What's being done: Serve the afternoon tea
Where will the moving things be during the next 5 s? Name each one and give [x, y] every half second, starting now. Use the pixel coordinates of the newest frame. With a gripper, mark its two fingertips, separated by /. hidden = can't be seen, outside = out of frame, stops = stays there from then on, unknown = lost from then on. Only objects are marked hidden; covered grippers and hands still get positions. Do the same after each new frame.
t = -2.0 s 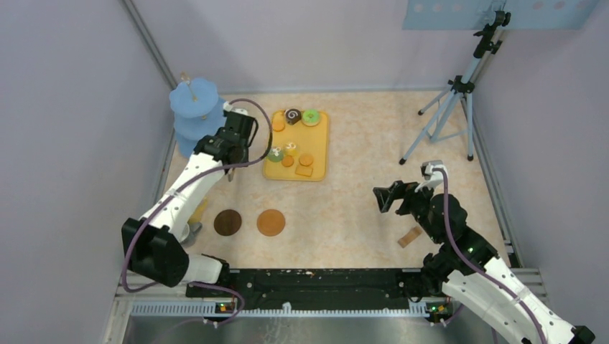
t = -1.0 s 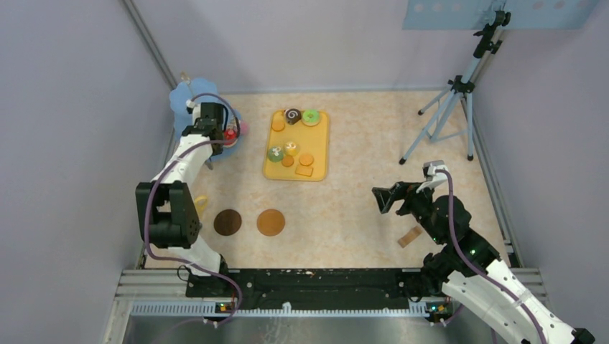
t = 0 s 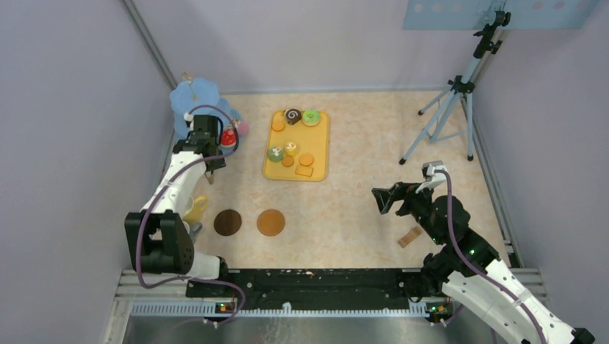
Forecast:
red cake: [227, 138] hidden hidden hidden hidden hidden [211, 148] [211, 148] [211, 148] hidden hidden
small pink cake: [242, 128] hidden hidden hidden hidden hidden [222, 139] [222, 139] hidden hidden hidden
serving tongs: [215, 159] [240, 144] [239, 138] [236, 139] [257, 149] [260, 160] [265, 162] [268, 164] [260, 150] [237, 130] [232, 125]
robot's left gripper: [203, 170]/[216, 166] [236, 157]/[246, 155] [243, 141]/[251, 139] [232, 149]/[241, 146] [252, 148]/[266, 148] [251, 164]/[267, 166] [257, 167]/[271, 170] [261, 169]/[270, 171] [254, 154]/[262, 155] [232, 122]/[239, 123] [226, 127]/[232, 127]

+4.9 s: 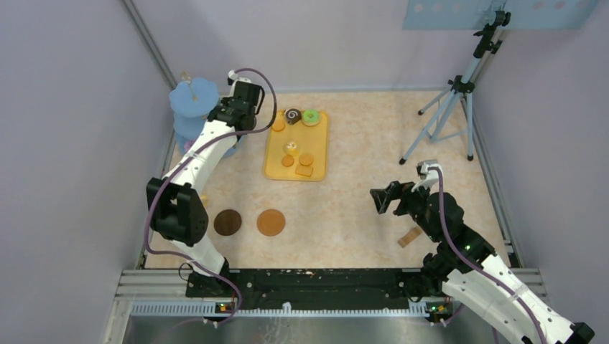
serving tongs: [233, 125] [227, 125] [238, 134] [265, 154] [277, 157] [284, 157] [284, 155] [284, 157] [267, 147] [225, 145] [213, 143]
robot's left gripper: [226, 127]/[233, 128] [217, 123]/[229, 123] [228, 132]/[239, 132] [263, 155]/[275, 157] [279, 164]/[292, 168] [273, 160]/[288, 165] [274, 157]/[289, 161] [276, 162]/[285, 164] [259, 148]/[267, 150] [209, 145]/[218, 145] [208, 147]/[216, 146]

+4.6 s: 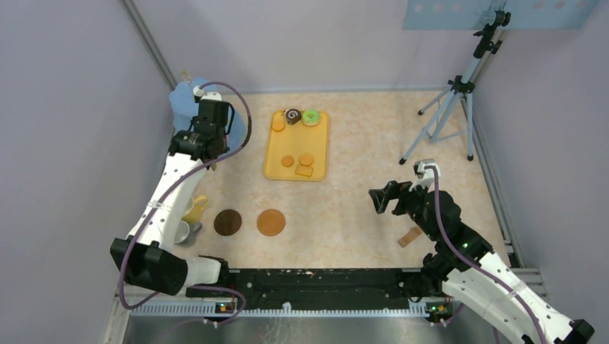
serving tongs: [213, 144] [212, 143] [209, 140] [205, 146] [217, 149] [260, 142] [302, 134] [303, 136] [303, 143] [304, 148] [306, 147]
robot's left gripper: [207, 146]/[215, 145] [207, 147]/[214, 145] [201, 146]/[213, 144] [198, 146]/[213, 143] [214, 158]/[229, 155] [272, 147]/[286, 149] [293, 135]/[309, 139] [293, 130]/[309, 133] [288, 145]/[311, 151] [291, 153]/[312, 160] [297, 151]/[311, 156]

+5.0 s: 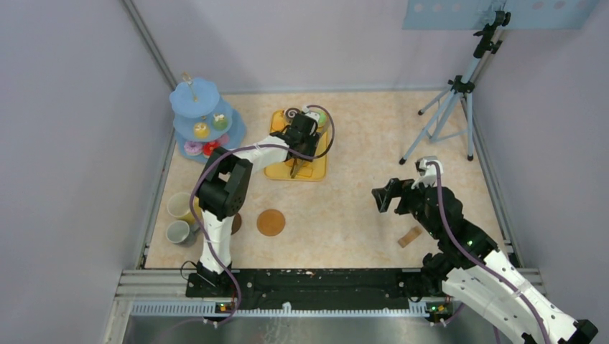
green donut: [318, 119] [316, 119] hidden hidden hidden hidden hidden [153, 130] hidden hidden hidden
serving tongs: [306, 147] [305, 141] [306, 132] [293, 127] [276, 122] [240, 123] [182, 144] [165, 146] [173, 142] [182, 144] [184, 144]
robot's left gripper: [297, 152]/[310, 156] [295, 146]/[306, 149] [297, 133]/[309, 137] [300, 136]/[309, 139] [293, 125]/[302, 128] [235, 125]/[246, 126] [177, 152]/[188, 150] [157, 157]/[166, 153] [170, 149]/[178, 145] [179, 148]/[187, 144] [186, 145]/[194, 142]

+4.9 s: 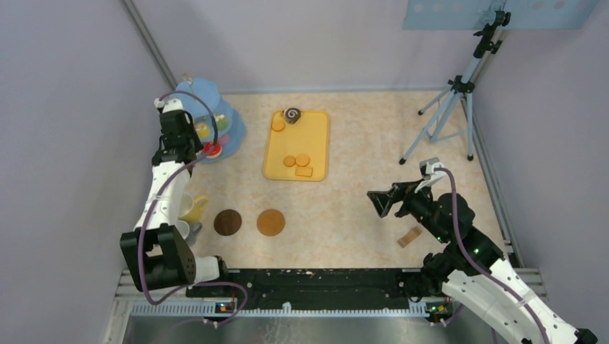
serving tongs: [184, 144] [184, 144] [182, 148] [185, 160] [255, 154] [280, 151] [284, 152] [288, 152] [291, 151] [291, 147] [290, 140]
robot's left gripper: [185, 144]/[193, 141] [181, 147]/[196, 142] [176, 152]/[190, 146] [182, 165]/[196, 158] [253, 165]/[268, 164] [275, 118]/[290, 120] [275, 139]/[296, 143] [271, 169]/[291, 173] [275, 168]/[292, 173] [282, 167]/[289, 169] [282, 150]/[288, 152]

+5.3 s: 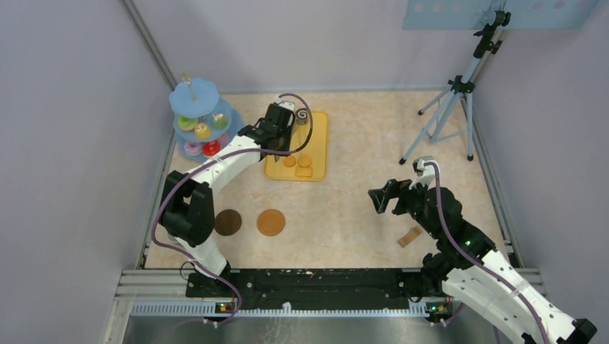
chocolate swirl roll: [302, 116] hidden hidden hidden hidden [252, 89] [227, 89] hidden hidden [225, 103] [222, 103]
serving tongs: [289, 137] [293, 128] [296, 122] [294, 122] [289, 117] [266, 104] [243, 101] [236, 106] [234, 106] [244, 106] [244, 106]
robot's left gripper: [280, 149]/[286, 150] [283, 133]/[293, 135] [285, 131]/[296, 134] [289, 138]/[295, 139] [279, 127]/[284, 128] [260, 118]/[265, 118] [238, 117]/[243, 117] [225, 122]/[232, 121] [222, 118]/[234, 116] [235, 112]/[243, 111] [231, 110]/[240, 110]

